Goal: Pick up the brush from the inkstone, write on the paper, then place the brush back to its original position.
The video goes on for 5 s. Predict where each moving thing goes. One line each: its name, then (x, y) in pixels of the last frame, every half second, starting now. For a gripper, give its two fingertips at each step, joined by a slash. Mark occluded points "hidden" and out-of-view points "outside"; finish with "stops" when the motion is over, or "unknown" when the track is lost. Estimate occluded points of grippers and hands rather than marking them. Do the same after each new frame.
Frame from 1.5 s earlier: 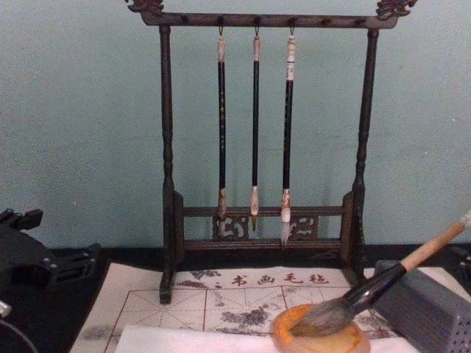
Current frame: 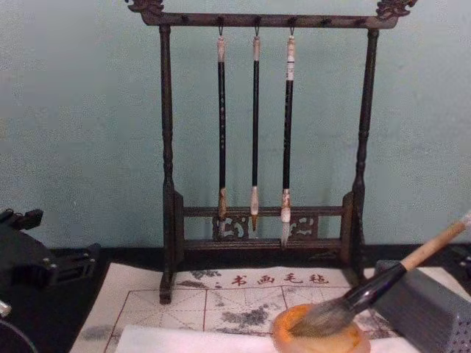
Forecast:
robot's right gripper: (457, 251)/outside (457, 251)/outside (457, 250)/outside (452, 231)/outside (450, 213)/outside (431, 205)/(464, 252) (421, 207)/(453, 256) (419, 205)/(453, 252) (419, 205)/(453, 251) (423, 211)/(448, 245) (432, 222)/(441, 235)

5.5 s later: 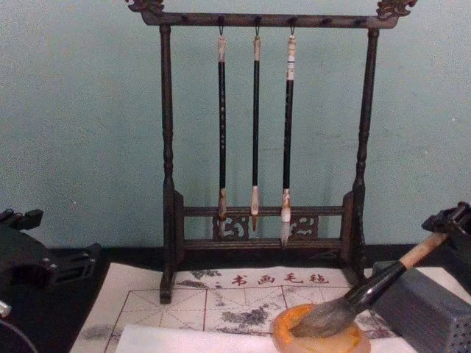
large calligraphy brush with wooden handle: (382, 279) (382, 240) (381, 202) (375, 196) (367, 202) (368, 207) (372, 231) (369, 261) (358, 270) (352, 279) (358, 290)
robot's right gripper: (433, 223)/(440, 232) (429, 189)/(436, 198) (408, 134)/(418, 138) (387, 123)/(398, 123) (367, 129)/(378, 127) (369, 133)/(380, 130) (369, 152)/(379, 147) (362, 179)/(373, 172) (352, 187)/(362, 180) (344, 197)/(354, 190) (347, 208)/(357, 200)

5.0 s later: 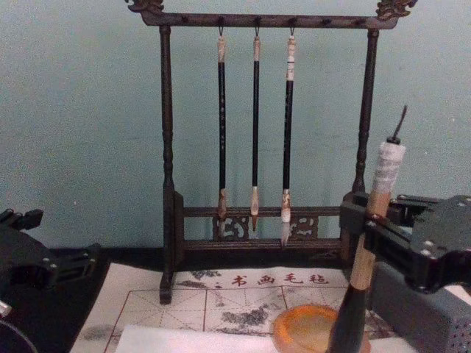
large calligraphy brush with wooden handle: (358, 290) (371, 310) (380, 315) (386, 296) (383, 248) (381, 212) (383, 212) (383, 220) (386, 234) (383, 250) (382, 260)
robot's right gripper: (347, 208)/(357, 200) (359, 223)/(370, 214) (368, 225)/(378, 216) (377, 204)/(387, 195) (379, 158)/(389, 152) (388, 127)/(398, 125) (400, 130)/(409, 133) (409, 145)/(417, 150) (419, 166)/(426, 173) (420, 187)/(427, 195) (422, 201)/(429, 210)

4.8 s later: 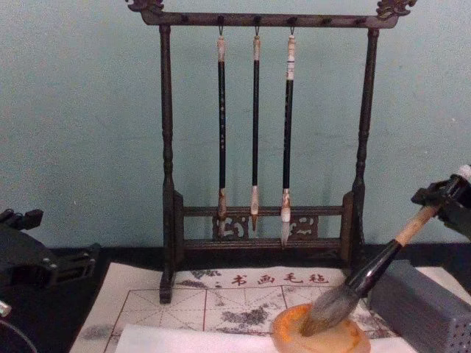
large calligraphy brush with wooden handle: (383, 257) (380, 265) (380, 268) (380, 272) (380, 276) (378, 279) stops
robot's right gripper: (422, 196)/(429, 204) (419, 205)/(426, 214) (421, 209)/(428, 218) (424, 219)/(430, 228) (424, 219)/(431, 229) (417, 211)/(434, 235) (410, 201)/(441, 244) (414, 204)/(448, 249) (437, 222)/outside (432, 249)/outside (426, 260)/outside

